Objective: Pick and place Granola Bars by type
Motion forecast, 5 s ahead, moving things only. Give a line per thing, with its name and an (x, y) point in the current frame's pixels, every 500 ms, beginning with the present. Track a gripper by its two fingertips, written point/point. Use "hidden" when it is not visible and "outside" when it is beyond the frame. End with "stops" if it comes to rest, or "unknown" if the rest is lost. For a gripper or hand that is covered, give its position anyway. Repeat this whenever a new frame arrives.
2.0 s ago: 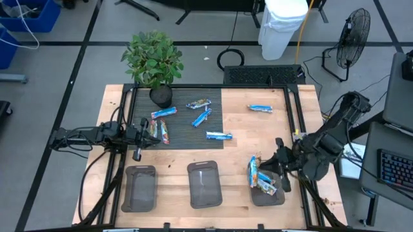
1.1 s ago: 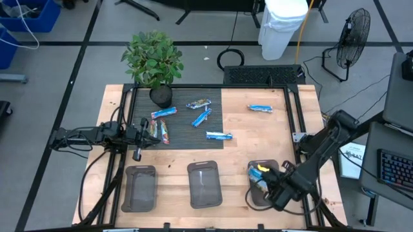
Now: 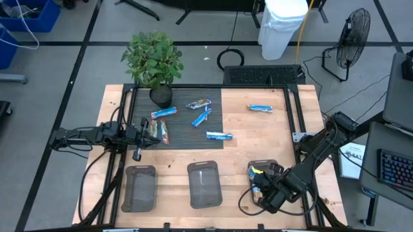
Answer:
robot's right gripper: (262, 187)/(262, 187) (261, 186)/(261, 186) (261, 186)/(261, 186) (261, 186)/(261, 186) (261, 186)/(261, 186) (261, 186)/(261, 186) (261, 187)/(261, 186) (270, 186)/(272, 182) (268, 187)/(269, 183) (254, 155)/(255, 151) (253, 135)/(255, 133)

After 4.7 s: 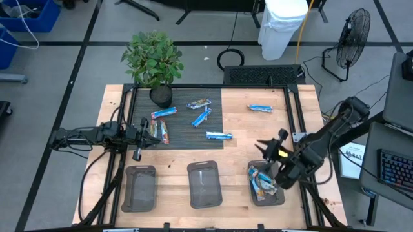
blue granola bar: (260, 108) (260, 108) (260, 108) (260, 108) (260, 108) (260, 108) (261, 107) (260, 108) (255, 115) (245, 126) (242, 147)
robot's right gripper: (255, 143)/(257, 140) (249, 132)/(251, 130) (249, 118)/(252, 115) (261, 118)/(267, 112) (262, 112)/(268, 107) (260, 112)/(266, 107) (258, 112)/(264, 108) (261, 114)/(262, 113) (258, 119)/(258, 119) (245, 125)/(245, 125) (242, 146)/(242, 146)

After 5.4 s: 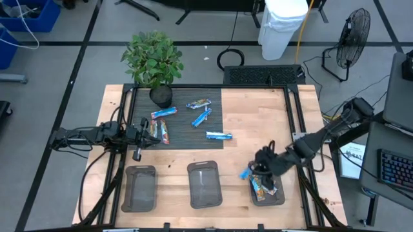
blue granola bar: (248, 169) (258, 176) (262, 173) (262, 171) (265, 170) stops
robot's right gripper: (252, 174)/(252, 174) (266, 179)/(266, 179) (268, 171)/(268, 171) (271, 175)/(271, 175) (275, 171)/(275, 171) (277, 170)/(277, 170) (280, 168)/(280, 168) (277, 165)/(277, 165) (274, 165)/(274, 165) stops

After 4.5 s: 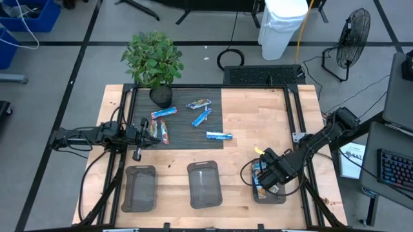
robot's right gripper: (273, 166)/(273, 166) (272, 167)/(272, 167) (271, 168)/(271, 168) (271, 168)/(272, 167) (269, 166)/(271, 163) (272, 152)/(275, 148) (262, 134)/(265, 131) (256, 130)/(258, 127) (260, 126)/(261, 123) stops

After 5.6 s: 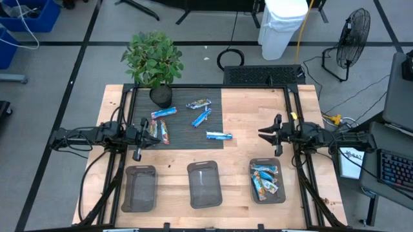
robot's left gripper: (161, 142)/(161, 143) (161, 142)/(161, 143) (161, 141)/(161, 143) (159, 139)/(159, 140) (160, 123)/(160, 124) (155, 119)/(155, 119) (148, 135)/(149, 136) (152, 134)/(160, 136) (150, 136)/(158, 139) (149, 139)/(156, 142) (146, 142)/(146, 142)

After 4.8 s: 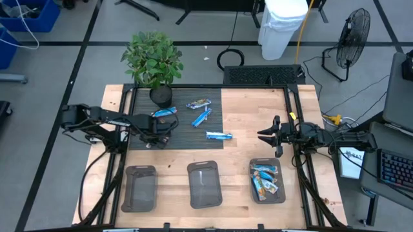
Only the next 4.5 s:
green and brown granola bar: (152, 135) (146, 138) (139, 162) hidden hidden hidden (150, 193) stops
robot's left gripper: (148, 142)/(150, 142) (148, 140)/(148, 140) (146, 171)/(146, 171) (134, 198)/(134, 198) (135, 199)/(136, 199) (138, 195)/(142, 197) (165, 150)/(168, 154) (155, 121)/(159, 124) (159, 123)/(163, 124) (163, 127)/(171, 129)

